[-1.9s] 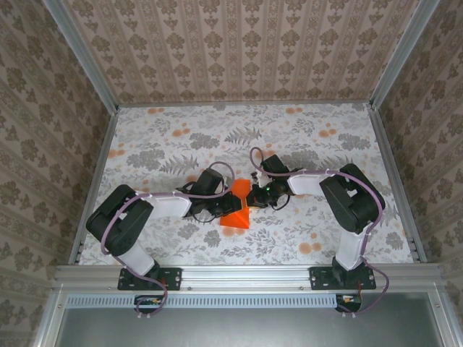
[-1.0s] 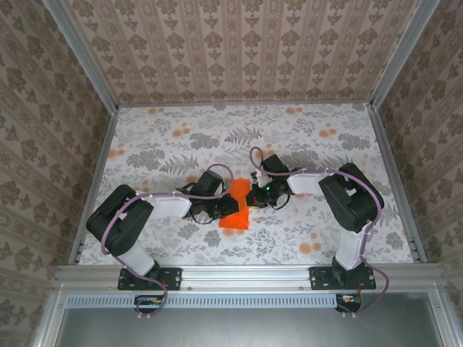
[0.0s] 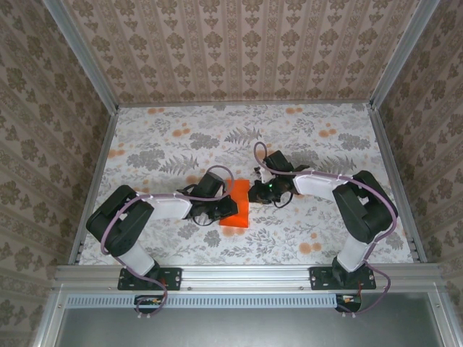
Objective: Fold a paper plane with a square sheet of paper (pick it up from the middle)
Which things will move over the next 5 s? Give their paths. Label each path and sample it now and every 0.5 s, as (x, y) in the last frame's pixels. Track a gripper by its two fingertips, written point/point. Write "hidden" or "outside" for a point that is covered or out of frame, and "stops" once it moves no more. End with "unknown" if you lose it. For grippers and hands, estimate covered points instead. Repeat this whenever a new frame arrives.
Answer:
robot's left gripper: (234, 213)/(236, 212) (234, 213)/(236, 212) (236, 206)/(239, 205) (232, 209)/(234, 209) (219, 204)/(220, 204) (227, 206)/(229, 206) (231, 209)/(231, 209) stops
robot's right gripper: (248, 201)/(250, 201) (247, 208)/(247, 209) (248, 208)/(248, 208) (248, 208)/(248, 208) (248, 209)/(249, 209) (248, 208)/(248, 208) (248, 208)/(249, 208) (244, 215)/(246, 215) (240, 221)/(241, 221) stops

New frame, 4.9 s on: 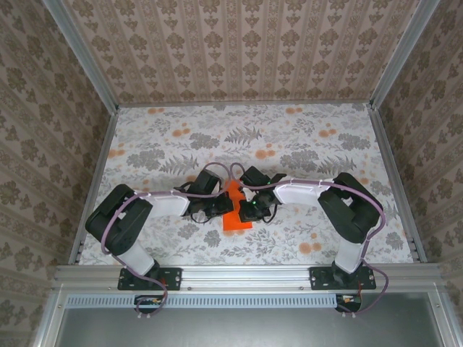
robot's left gripper: (231, 209)/(231, 209) (231, 210)/(231, 210) (231, 210)/(231, 209) (231, 210)/(231, 209) (231, 209)/(231, 209) (231, 210)/(231, 209) (231, 209)/(231, 209) (231, 209)/(231, 209) (218, 196)/(231, 190) (195, 197)/(215, 185) (203, 200)/(221, 190)
robot's right gripper: (242, 221)/(243, 221) (244, 222)/(245, 222) (249, 227)/(250, 227) (254, 231)/(255, 231) (241, 217)/(242, 217) (236, 216)/(237, 216) (239, 219)/(239, 219) (259, 230)/(259, 230) (249, 205)/(259, 207) (239, 199)/(247, 200) (242, 203)/(242, 203)

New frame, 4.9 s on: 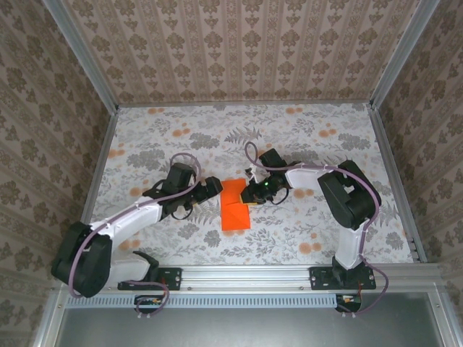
orange sheet of paper: (234, 205) (236, 206) (236, 204) (219, 195) (202, 187) (195, 182) (204, 185) (217, 189) (227, 194) (229, 195) (231, 197)
robot's left gripper: (200, 198)/(219, 187) (219, 204)/(232, 198) (230, 206)/(237, 203) (236, 200)/(236, 200) (218, 180)/(218, 180) (198, 176)/(198, 176) (217, 190)/(218, 190) (229, 195)/(236, 199) (228, 175)/(246, 176) (178, 183)/(200, 173) (171, 191)/(192, 179)
robot's right gripper: (240, 203)/(243, 203) (247, 203)/(247, 203) (248, 200)/(249, 200) (252, 186)/(262, 189) (267, 180)/(284, 183) (275, 180)/(296, 185) (285, 182)/(305, 188) (289, 182)/(309, 189) (284, 180)/(303, 188) (233, 190)/(243, 191) (212, 206)/(221, 206)

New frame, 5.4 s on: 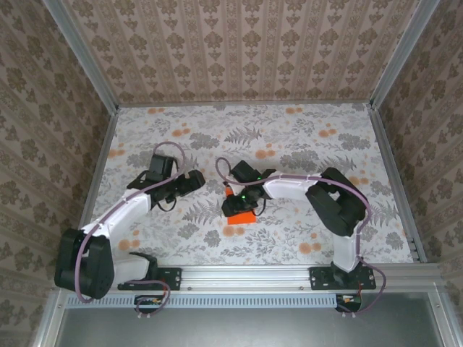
robot's left gripper: (181, 191)/(201, 181) (214, 192)/(226, 189) (241, 194)/(244, 194) (237, 199)/(237, 199) stops
robot's right gripper: (226, 214)/(233, 212) (240, 204)/(255, 203) (264, 200)/(279, 205) (263, 203)/(275, 208) (261, 216)/(269, 218) (260, 217)/(267, 220) (252, 213)/(258, 216) (253, 208)/(259, 212) (256, 214)/(261, 217) (260, 216)/(263, 217) (256, 208)/(257, 208)

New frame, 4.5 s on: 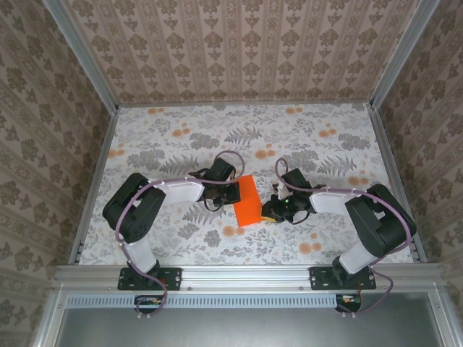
robot's right gripper: (260, 216)/(262, 217) (256, 208)/(256, 208) (250, 205)/(251, 205) (248, 205)/(248, 205) (246, 203)/(246, 204) (244, 202)/(245, 203) stops

